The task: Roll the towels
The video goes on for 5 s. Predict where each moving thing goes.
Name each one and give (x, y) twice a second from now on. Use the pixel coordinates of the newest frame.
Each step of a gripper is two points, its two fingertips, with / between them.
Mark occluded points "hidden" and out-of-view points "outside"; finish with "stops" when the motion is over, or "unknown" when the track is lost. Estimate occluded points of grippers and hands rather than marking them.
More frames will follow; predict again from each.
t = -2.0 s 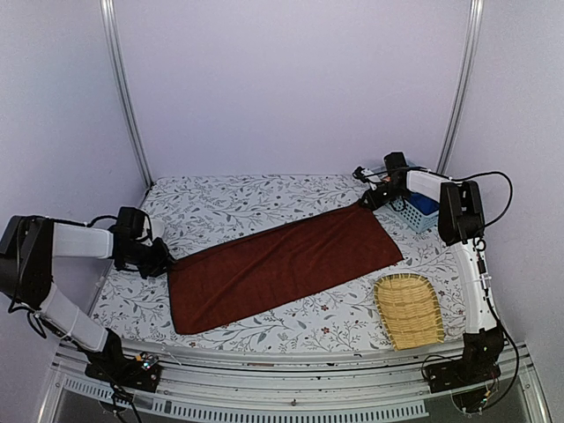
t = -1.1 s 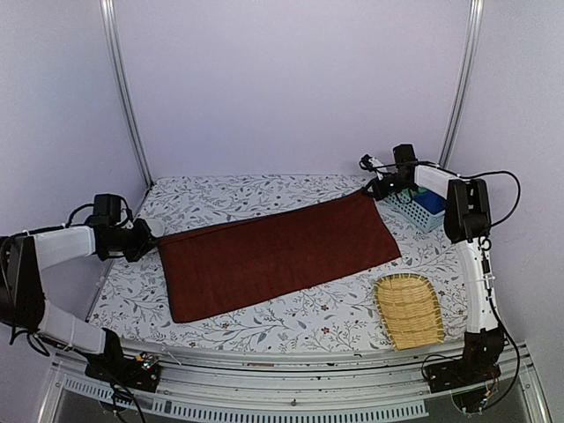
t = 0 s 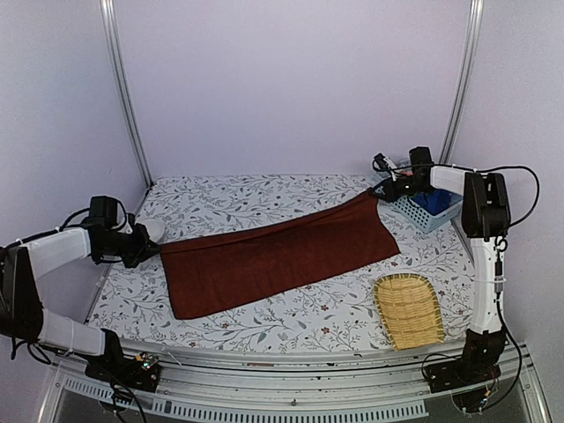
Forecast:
dark red towel: (279, 255) (283, 260) (285, 265) (285, 267) stops
robot's left gripper: (160, 249)/(160, 249) (162, 263)/(162, 263) (167, 283)/(167, 283) (169, 290)/(169, 290) (168, 296)/(168, 296) (170, 297)/(170, 297) (175, 305)/(175, 305) (173, 308)/(173, 308) (161, 290)/(171, 283) (191, 263)/(191, 263) (186, 286)/(186, 286)
robot's right gripper: (371, 193)/(372, 192) (381, 199)/(381, 198) (389, 208)/(390, 208) (391, 215)/(392, 214) (394, 228)/(395, 227) (400, 230)/(400, 230) (401, 240)/(401, 238) (404, 251)/(405, 248) (413, 253)/(415, 242) (384, 226)/(388, 221) (379, 231)/(384, 227)

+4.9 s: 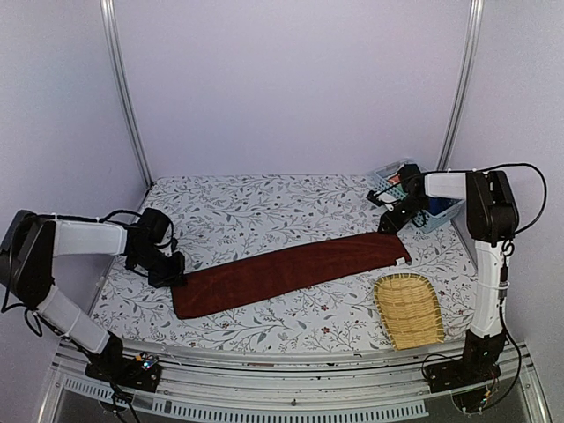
dark red towel: (286, 271) (285, 266) (282, 264) (282, 263) (282, 263) (282, 263) (282, 263) (284, 262) (294, 258) (307, 252) (294, 257)
robot's left gripper: (186, 283)/(186, 283) (184, 286)/(184, 286) (177, 278)/(179, 276) (178, 235)/(193, 228) (193, 245)/(204, 241) (195, 251)/(205, 248) (192, 254)/(204, 250) (191, 262)/(203, 259) (194, 273)/(206, 269) (202, 280)/(214, 277) (200, 282)/(212, 280)
robot's right gripper: (380, 232)/(384, 228) (373, 219)/(378, 215) (364, 210)/(372, 205) (378, 186)/(390, 180) (382, 215)/(392, 212) (379, 224)/(390, 220) (375, 226)/(381, 223) (384, 223)/(386, 222) (392, 210)/(393, 210) (393, 199)/(394, 199) (354, 214)/(354, 214)

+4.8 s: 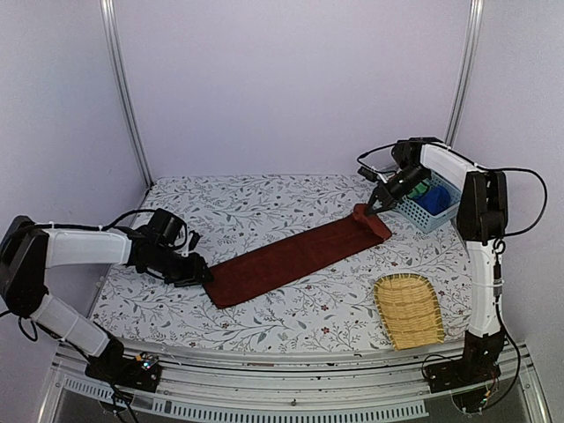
dark red towel: (298, 256) (286, 260) (278, 264) (271, 267) (266, 271) (263, 274) (263, 276) (263, 276) (261, 276) (260, 276) (261, 270)
robot's left gripper: (201, 282)/(214, 279) (195, 285)/(208, 283) (198, 289)/(208, 287) (202, 290)/(210, 287) (202, 290)/(210, 288) (202, 292)/(209, 289) (201, 292)/(209, 290) (201, 293)/(208, 290) (201, 293)/(208, 290) (172, 250)/(182, 245) (213, 260)/(221, 258)
robot's right gripper: (366, 214)/(367, 214) (327, 223)/(327, 224) (284, 237)/(285, 237) (250, 245)/(251, 246) (227, 262)/(227, 263) (219, 267)/(219, 267) (216, 270)/(216, 271) (214, 272)/(215, 272) (212, 270)/(213, 270) (208, 273)/(216, 276) (268, 208)/(273, 208)

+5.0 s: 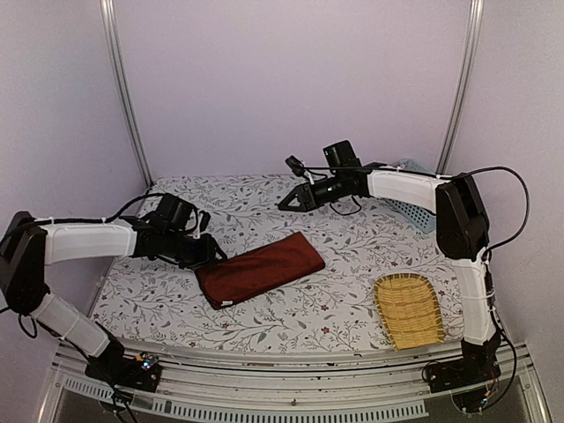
dark red towel: (261, 270) (262, 269) (271, 266) (271, 267) (271, 267) (271, 267) (267, 273) (266, 276) (266, 277) (267, 276) (274, 267)
robot's left gripper: (219, 262)/(227, 259) (223, 292)/(230, 290) (225, 260)/(233, 258) (228, 222)/(238, 222) (245, 226)/(254, 225) (248, 237)/(254, 235) (247, 232)/(254, 229) (246, 221)/(254, 220) (253, 307)/(253, 307) (267, 319)/(267, 319) (280, 300)/(281, 300)
robot's right gripper: (278, 209)/(283, 208) (291, 246)/(295, 244) (314, 270)/(317, 268) (296, 283)/(298, 279) (291, 258)/(294, 255) (299, 286)/(302, 285) (294, 300)/(296, 298) (291, 256)/(294, 254) (267, 241)/(270, 241) (264, 238)/(270, 240) (280, 225)/(287, 227)

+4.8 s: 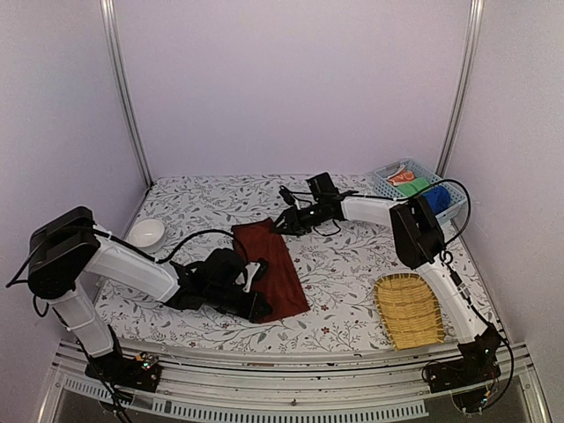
dark red towel: (270, 271) (279, 261) (285, 255) (285, 255) (285, 255) (285, 255) (285, 255) (287, 258) (289, 261) (291, 264) (292, 264)
robot's left gripper: (271, 310)/(271, 310) (286, 288)/(288, 289) (263, 241)/(288, 259) (243, 261)/(264, 280) (228, 254)/(247, 264) (225, 255)/(245, 266) (236, 267)/(253, 281) (273, 298)/(282, 321) (290, 298)/(297, 321) (297, 305)/(298, 312) (297, 307)/(298, 308)
robot's right gripper: (272, 230)/(279, 233) (292, 219)/(299, 222) (309, 200)/(315, 197) (321, 270)/(321, 247) (305, 305)/(302, 293) (303, 306)/(301, 292) (299, 301)/(297, 290) (303, 302)/(302, 300) (309, 306)/(309, 306) (309, 309)/(309, 308) (319, 295)/(315, 291)

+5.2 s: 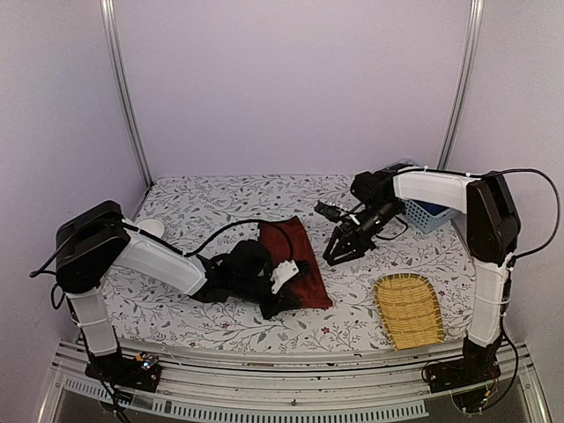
robot's left gripper: (299, 303)/(299, 303) (301, 305)/(301, 305) (297, 305)/(297, 305) (298, 305)/(298, 305) (298, 305)/(298, 305) (298, 305)/(298, 305) (296, 304)/(296, 303) (278, 294)/(280, 293) (269, 289)/(280, 299) (301, 306)/(307, 322) (301, 307)/(303, 320)
robot's right gripper: (329, 266)/(325, 261) (333, 300)/(330, 291) (319, 309)/(316, 302) (314, 312)/(311, 302) (311, 313)/(307, 303) (312, 310)/(308, 299) (306, 302)/(303, 294) (304, 307)/(303, 302) (313, 309)/(312, 306) (317, 313)/(317, 312) (318, 314)/(317, 313)

